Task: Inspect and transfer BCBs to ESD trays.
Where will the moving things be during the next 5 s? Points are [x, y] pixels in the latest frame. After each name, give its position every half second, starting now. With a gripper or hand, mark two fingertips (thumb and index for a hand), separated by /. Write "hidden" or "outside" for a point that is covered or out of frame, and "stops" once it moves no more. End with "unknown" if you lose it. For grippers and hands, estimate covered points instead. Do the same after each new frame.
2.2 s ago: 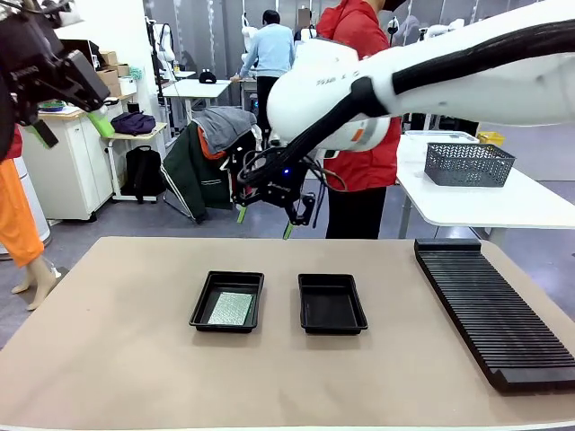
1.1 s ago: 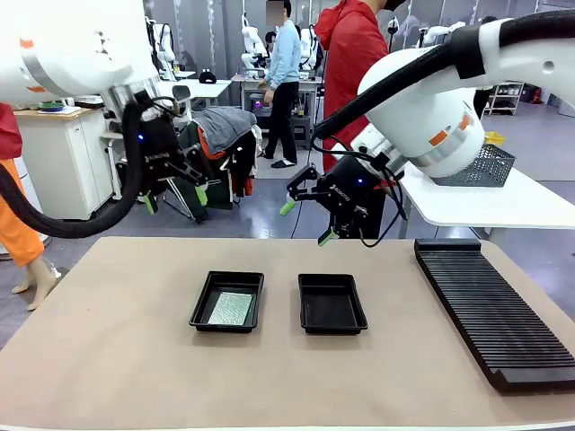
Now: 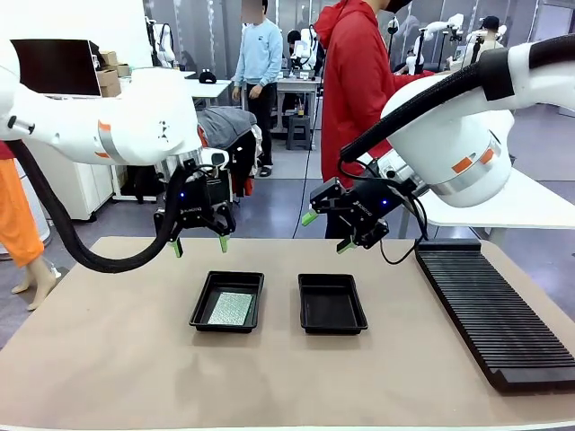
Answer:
robot's left gripper: [224, 251]/[182, 255] [220, 269]/[181, 270] [218, 281]/[181, 281] [218, 289]/[182, 288] [219, 295]/[183, 294] [219, 294]/[183, 294] [217, 296]/[186, 295] [213, 298]/[192, 297] [208, 297]/[197, 296] [204, 299]/[201, 299] [205, 300]/[204, 300]

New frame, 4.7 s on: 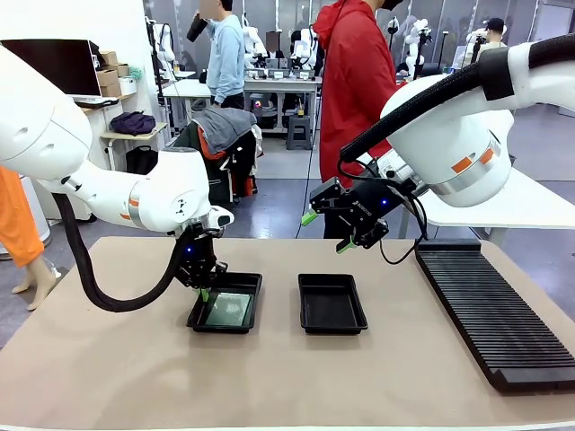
black ESD tray: [225, 303] [226, 304] [226, 304] [222, 301] [201, 295] [171, 291] [133, 293] [107, 300] [102, 306] stops
green circuit board: [228, 310] [229, 311] [229, 311] [225, 308] [204, 303] [175, 300] [137, 302] [112, 309] [107, 315] stops
robot's left gripper: [204, 299]/[203, 299] [205, 299]/[204, 299] [205, 299]/[204, 299] [202, 297]/[201, 297] [187, 292]/[186, 293] [151, 287]/[150, 287] [111, 292]/[110, 292] [86, 298]/[85, 298] [84, 304]/[83, 304] [85, 305]/[84, 305] [89, 303]/[78, 306]

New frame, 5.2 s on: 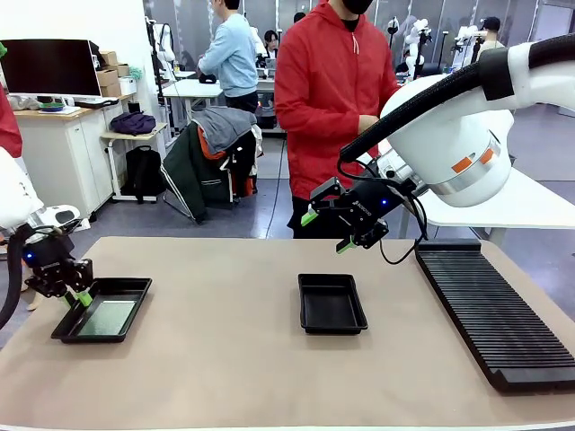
green circuit board: hidden hidden [497, 240] [490, 276] [487, 290] stops
hand on the left: [385, 124]/[386, 131] [354, 151]/[353, 160] [320, 182]/[316, 188] [322, 182]/[319, 188] [319, 185]/[316, 192] [313, 190]/[310, 197] [317, 189]/[315, 196] [341, 179]/[338, 187] [391, 154]/[392, 162] [440, 141]/[443, 148] [462, 156]/[466, 163]
hand on the right: outside outside [499, 224]/[503, 229] [493, 263]/[496, 269] [476, 246]/[479, 252] [462, 213]/[464, 219] outside outside outside outside outside
robot's left gripper: [88, 302]/[70, 306] [75, 286]/[36, 290] [53, 257]/[4, 254] [49, 239]/outside stops
robot's right gripper: [336, 249]/[304, 223] [336, 249]/[304, 223] [336, 249]/[304, 223] [336, 249]/[304, 223] [336, 249]/[304, 223] [336, 249]/[304, 223] [336, 249]/[304, 223] [336, 249]/[304, 223] [371, 234]/[337, 211] [470, 194]/[441, 182] [546, 160]/[535, 168]

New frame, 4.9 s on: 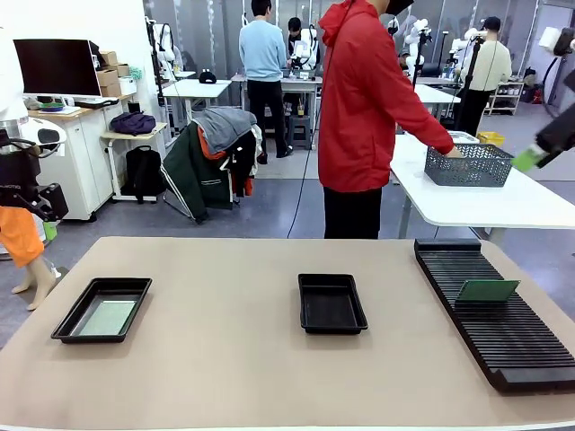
hand on the left: [462, 156]/[465, 163] [463, 156]/[466, 163] [476, 100]/[481, 107] [472, 95]/[477, 104] [468, 91]/[473, 100] [464, 87]/[469, 97] [460, 95]/[464, 102] [458, 100]/[462, 104] stops
hand on the right: outside outside outside outside outside [451, 84]/[459, 88] [451, 89]/[457, 94] [451, 91]/[456, 97] [449, 92]/[455, 97] stops
robot's right gripper: [535, 164]/[519, 167] outside outside outside outside outside [541, 191]/[573, 225] [524, 218]/[552, 252] [511, 242]/[537, 275] [500, 257]/[524, 289] [492, 264]/[513, 296]

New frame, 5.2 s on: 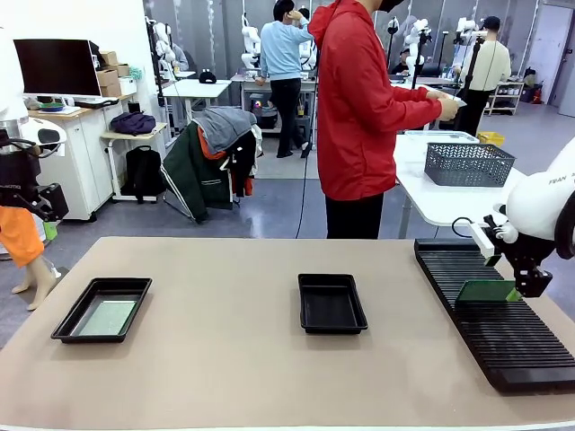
green circuit board: [488, 291] [488, 291] [488, 291] [488, 291] [488, 291] [488, 291] [487, 290] [488, 281] [509, 238] [536, 188] [558, 147]
hand on the left: [455, 100]/[459, 105] [453, 101]/[457, 107] [452, 101]/[457, 107] [450, 101]/[456, 109] [450, 100]/[458, 113] [456, 97]/[463, 113] [461, 101]/[465, 109] [462, 101]/[466, 107] [460, 99]/[464, 106] [456, 96]/[461, 106] [442, 92]/[451, 104]
hand on the right: [445, 94]/[452, 99] [443, 94]/[450, 99] [440, 94]/[448, 99] [438, 94]/[446, 99] [432, 97]/[439, 102] [422, 101]/[429, 106] outside [413, 104]/[419, 109] [418, 103]/[423, 108] [426, 99]/[430, 105] [441, 87]/[441, 95]
robot's right gripper: [490, 266]/[510, 298] [487, 269]/[505, 300] [486, 272]/[500, 296] [488, 276]/[497, 294] [489, 281]/[495, 291] [491, 284]/[493, 288] [492, 286]/[492, 287] [493, 280]/[493, 281] [509, 240]/[510, 241] [542, 181]/[543, 182] [569, 136]/[570, 137]

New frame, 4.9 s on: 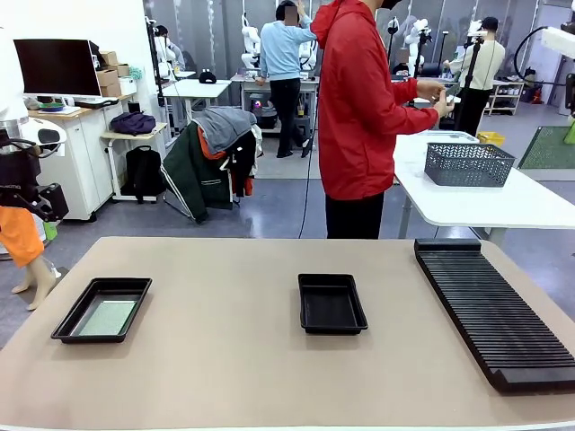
green circuit board: [557, 148] [560, 140] [551, 145] [543, 151] [498, 181] [423, 221] [365, 252] [335, 276] [329, 294] [324, 300] [323, 301]
hand on the left: [444, 92]/[453, 104] [432, 92]/[445, 105] [410, 137]/[415, 149] [387, 183]/[385, 192] [372, 196]/[369, 204] [347, 205]/[343, 212] [339, 211]/[335, 218] [361, 223]/[358, 229] [376, 224]/[372, 230] [373, 210]/[368, 217] [375, 199]/[369, 207]
hand on the right: [443, 87]/[442, 95] [434, 89]/[437, 94] [437, 114]/[441, 119] [440, 139]/[445, 145] [441, 128]/[448, 127] outside outside outside outside outside outside
robot's right gripper: [567, 141]/[568, 141] [570, 134]/[571, 134] [570, 134]/[571, 134] [550, 146]/[551, 147] [502, 176]/[502, 176] [425, 220]/[425, 220] [366, 252]/[365, 252] [340, 273]/[339, 273] [334, 292]/[334, 291] [330, 299]/[329, 299] [328, 300]/[328, 300]

